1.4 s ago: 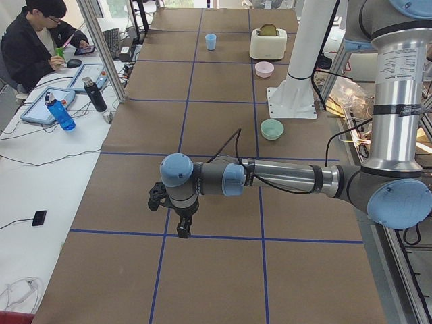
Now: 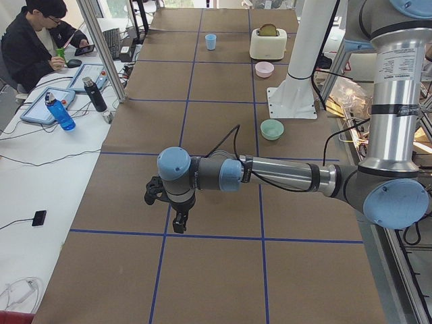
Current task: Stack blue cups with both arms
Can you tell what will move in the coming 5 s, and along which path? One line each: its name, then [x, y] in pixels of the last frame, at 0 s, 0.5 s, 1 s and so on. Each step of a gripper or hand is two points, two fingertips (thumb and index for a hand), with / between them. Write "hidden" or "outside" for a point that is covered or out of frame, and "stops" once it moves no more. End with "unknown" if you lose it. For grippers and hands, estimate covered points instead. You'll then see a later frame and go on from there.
light blue cup: hidden hidden hidden hidden hidden [200, 180] [200, 178] [199, 173] [203, 147] [207, 119] [212, 92]
robot's left gripper: [183, 229]/[191, 205] [172, 221]/[182, 199] [153, 212]/[169, 192] [155, 212]/[170, 193] [176, 198]/[182, 178] [188, 193]/[194, 176] [193, 188]/[197, 179] [195, 177]/[195, 176] [190, 143]/[190, 143] [199, 105]/[199, 104] [211, 93]/[211, 92]
robot's right gripper: [208, 9]/[208, 3] [202, 8]/[200, 2] [195, 8]/[193, 2] [196, 11]/[193, 5] stops

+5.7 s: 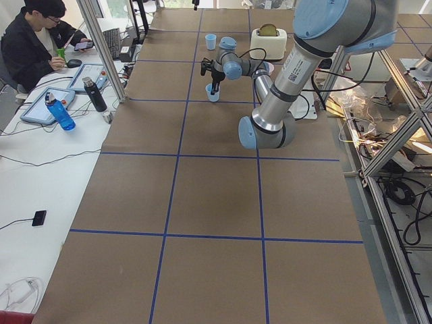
robot's left gripper: [212, 95]/[212, 95] [211, 97]/[211, 97] [211, 98]/[211, 96] [208, 96]/[210, 86] [183, 116]/[188, 104] [152, 170]/[163, 154] [158, 234]/[170, 212] [170, 255]/[181, 231] [172, 256]/[182, 232] [172, 256]/[182, 232] [181, 255]/[186, 230]
robot's right gripper: [195, 12]/[193, 6] [195, 12]/[193, 6] [195, 12]/[193, 6] [195, 12]/[193, 6] [195, 14]/[194, 8] [200, 23]/[199, 18] [211, 29]/[210, 23] [213, 36]/[211, 29] [210, 39]/[208, 35] [209, 39]/[209, 39] [205, 39]/[205, 38]

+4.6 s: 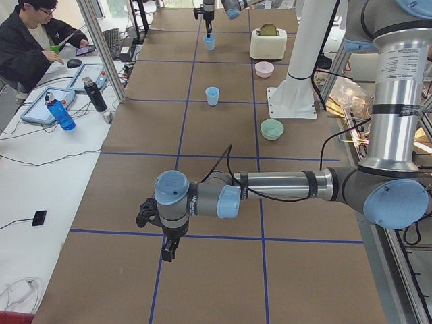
light blue cup: [209, 43] [202, 48] [196, 53] [203, 69] [208, 79] [211, 86] [213, 91] stops
hand on the left: [58, 54]/[63, 63] [59, 54]/[63, 61] [59, 53]/[63, 58] [59, 53]/[63, 58] [60, 53]/[63, 57] [60, 53]/[64, 57] [60, 53]/[64, 56] stops
robot's left gripper: [173, 256]/[183, 232] [182, 254]/[187, 228] [184, 253]/[188, 227] [185, 254]/[189, 228] [187, 255]/[191, 229] [188, 255]/[191, 229] [188, 255]/[191, 229] [188, 255]/[191, 230] [188, 254]/[191, 228] [186, 243]/[191, 218] [193, 246]/[198, 221]
robot's right gripper: [209, 39]/[209, 39] [201, 38]/[201, 38] [194, 46]/[194, 46] [204, 66]/[204, 65] [212, 78]/[212, 78] [214, 82]/[214, 82] [213, 85]/[213, 84] [206, 82]/[208, 74] [187, 58]/[188, 49] [182, 30]/[181, 22] [196, 12]/[195, 5]

